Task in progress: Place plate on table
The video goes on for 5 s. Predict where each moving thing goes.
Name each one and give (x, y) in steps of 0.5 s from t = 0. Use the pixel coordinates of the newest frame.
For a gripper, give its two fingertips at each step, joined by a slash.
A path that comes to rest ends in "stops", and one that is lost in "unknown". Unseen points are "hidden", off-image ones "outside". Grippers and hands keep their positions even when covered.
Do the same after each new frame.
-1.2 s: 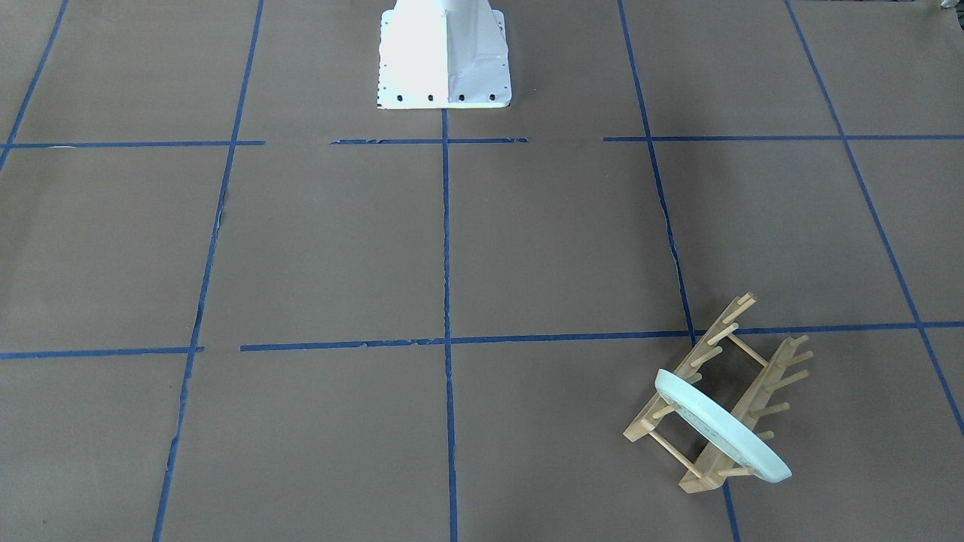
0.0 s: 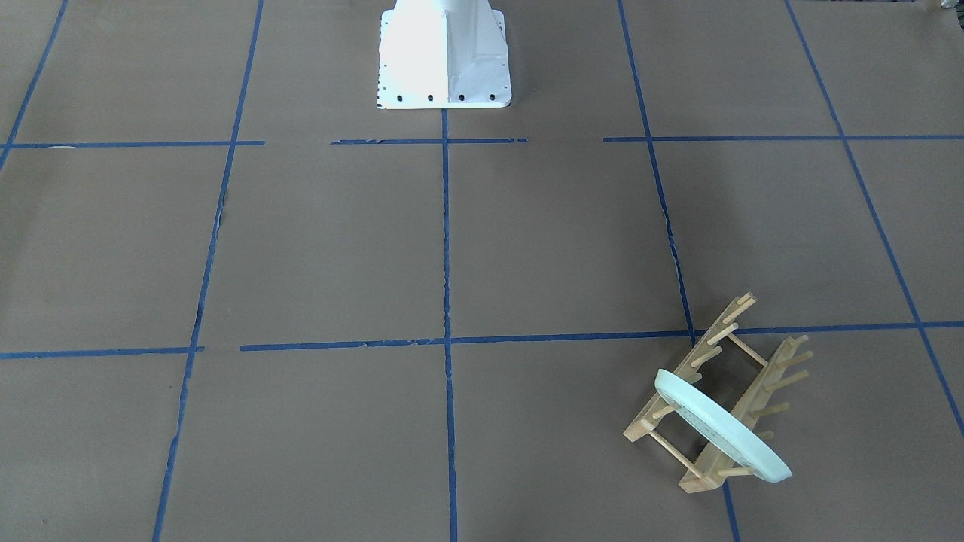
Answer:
pale green plate: (723, 426) (723, 426) (723, 426) (723, 426) (723, 426) (725, 422) (728, 416) (718, 400) (666, 354) (614, 309) (584, 270)
robot's left gripper: outside outside/(951, 277) (846, 334)/(833, 347) (772, 395)/(789, 429) (732, 407)/(743, 441) (729, 419)/(736, 443) (734, 426)/(739, 442) (764, 423)/(765, 424) (756, 370)/(757, 371) (629, 322)/(629, 323) (535, 295)/(534, 296)

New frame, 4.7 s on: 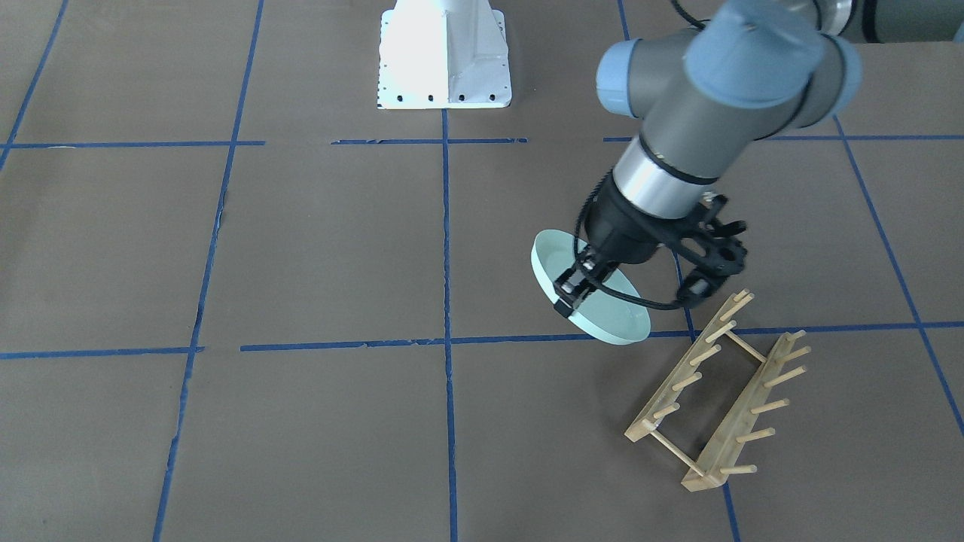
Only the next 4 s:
pale green plate: (590, 288) (578, 254) (574, 237) stops
robot's left gripper: (567, 311)/(565, 312) (530, 282)/(529, 283) (530, 263)/(529, 264) (535, 256)/(530, 260) (587, 237)/(535, 254) (805, 267)/(736, 260) outside/(959, 215) outside outside

